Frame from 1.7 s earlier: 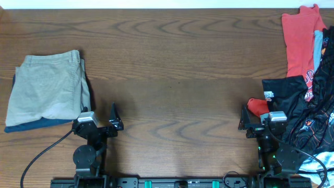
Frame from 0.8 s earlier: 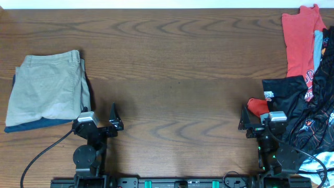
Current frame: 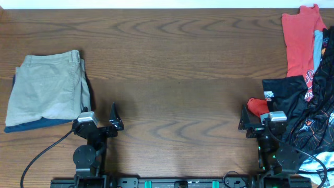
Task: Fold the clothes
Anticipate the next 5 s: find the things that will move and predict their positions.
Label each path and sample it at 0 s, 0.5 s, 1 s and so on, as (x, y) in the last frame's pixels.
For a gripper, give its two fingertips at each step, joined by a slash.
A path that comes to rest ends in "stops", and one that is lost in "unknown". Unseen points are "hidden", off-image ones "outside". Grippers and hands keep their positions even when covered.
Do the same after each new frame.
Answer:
black patterned jersey: (309, 109) (309, 109) (309, 109) (309, 109) (309, 109) (309, 109) (309, 109) (309, 109) (312, 97) (300, 84) (261, 99)
robot's left gripper: (87, 107)/(113, 104) (87, 107)/(113, 104) (87, 107)/(113, 104) (87, 107)/(113, 104) (91, 111)/(117, 108) (92, 121)/(118, 116) (94, 121)/(120, 116) (95, 122)/(121, 116) (95, 122)/(121, 116) (95, 122)/(121, 116) (98, 117)/(123, 111)
robot's right gripper: (243, 106)/(272, 103) (243, 106)/(272, 103) (243, 106)/(272, 103) (243, 106)/(272, 103) (243, 107)/(271, 106) (251, 109)/(279, 115) (266, 117)/(291, 128) (273, 133)/(290, 143) (282, 133)/(282, 133) (235, 93)/(235, 93) (178, 103)/(199, 91)

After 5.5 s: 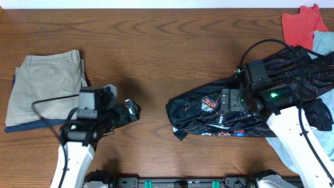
black patterned jersey: (261, 99) (261, 99) (246, 95) (209, 86) (178, 80) (178, 80) (176, 81) (165, 89) stops
robot's left gripper: (120, 115)/(141, 108) (158, 114)/(178, 114) (172, 110)/(173, 110) (98, 56)/(120, 46) (139, 108)/(161, 102) (166, 123)/(188, 117) (167, 122)/(167, 121) (110, 123)/(110, 122) (104, 124)/(104, 123) stops
robot's right gripper: (225, 100)/(253, 100) (242, 106)/(271, 110) (243, 106)/(272, 111) (243, 105)/(272, 111) (243, 105)/(272, 110) (243, 105)/(272, 110) (243, 103)/(272, 108) (239, 105)/(267, 111) (233, 117)/(258, 125) (229, 117)/(245, 123) (235, 116)/(235, 116)

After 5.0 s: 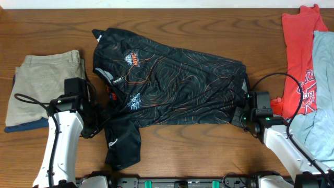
black patterned jersey: (163, 89) (161, 79) (166, 78) (173, 82) (165, 37) (170, 17) (189, 57) (188, 83) (188, 79) (188, 75) (188, 73)
robot's left gripper: (104, 124)/(104, 124) (99, 101)/(99, 101) (66, 72)/(67, 71) (73, 43)/(74, 43) outside outside (117, 91)/(118, 91) (116, 132)/(116, 132) (112, 98)/(112, 98) (111, 90)/(123, 80) (124, 108)/(140, 102)
robot's right gripper: (235, 116)/(235, 116) (254, 81)/(254, 81) (321, 58)/(321, 58) (301, 40)/(301, 40) outside outside (277, 84)/(277, 84) (266, 122)/(266, 122) (269, 94)/(269, 94) (254, 74)/(270, 81) (250, 89)/(267, 97)

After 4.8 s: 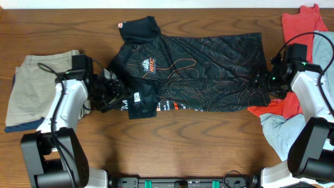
light blue shirt: (309, 119) (309, 119) (309, 119) (309, 119) (309, 119) (309, 119) (309, 119) (314, 120) stops
robot's left gripper: (118, 104)/(131, 95) (125, 115)/(143, 112) (127, 114)/(141, 112) (136, 114)/(137, 114) (120, 46)/(137, 40) (111, 98)/(129, 91) (112, 102)/(129, 95) (112, 104)/(129, 97) (111, 105)/(129, 98) stops
robot's right gripper: (251, 85)/(267, 92) (249, 91)/(267, 98) (249, 92)/(267, 99) (249, 92)/(267, 100) (249, 92)/(267, 100) (261, 92)/(279, 100) (276, 103)/(281, 106) (290, 123)/(298, 128) (297, 102)/(309, 112) (255, 100)/(268, 106) (263, 107)/(263, 107)

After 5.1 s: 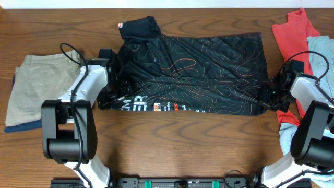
black patterned jersey: (189, 73) (189, 73) (189, 73) (186, 93) (186, 98) (186, 98) (186, 98) (187, 99) (187, 100) (187, 100) (187, 104)
robot's left gripper: (110, 106)/(130, 99) (103, 106)/(123, 100) (102, 105)/(116, 99) (105, 131)/(106, 131) (92, 129)/(113, 122) (102, 78)/(125, 71) (110, 59)/(129, 53) (127, 56)/(127, 56) (130, 62)/(130, 62) (128, 67)/(129, 67) (124, 69)/(125, 69)
robot's right gripper: (264, 107)/(264, 107) (264, 107)/(264, 107) (264, 108)/(264, 108) (265, 121)/(265, 121) (267, 119)/(279, 126) (263, 97)/(281, 106) (262, 95)/(280, 104) (267, 72)/(283, 79) (255, 52)/(268, 55) (244, 47)/(253, 49) (253, 59)/(253, 59)

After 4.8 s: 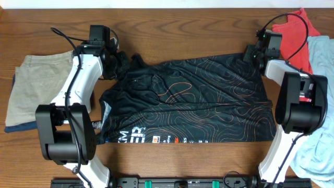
black patterned jersey: (187, 100) (187, 111) (187, 118) (187, 120) (187, 121) (187, 121) (187, 121) (190, 119) (196, 118) (184, 119) (181, 120)
robot's left gripper: (127, 69)/(127, 69) (118, 78)/(118, 78) (116, 111)/(117, 111) (114, 127)/(115, 126) (108, 115)/(124, 109) (109, 115)/(124, 110) (111, 114)/(127, 110) stops
robot's right gripper: (250, 52)/(250, 52) (270, 71)/(270, 71) (277, 106)/(277, 106) (277, 116)/(277, 116) (270, 103)/(280, 105) (262, 110)/(281, 117) (260, 112)/(276, 119) (263, 114)/(263, 114) (276, 102)/(276, 102) (229, 105)/(229, 105) (198, 109)/(206, 108)

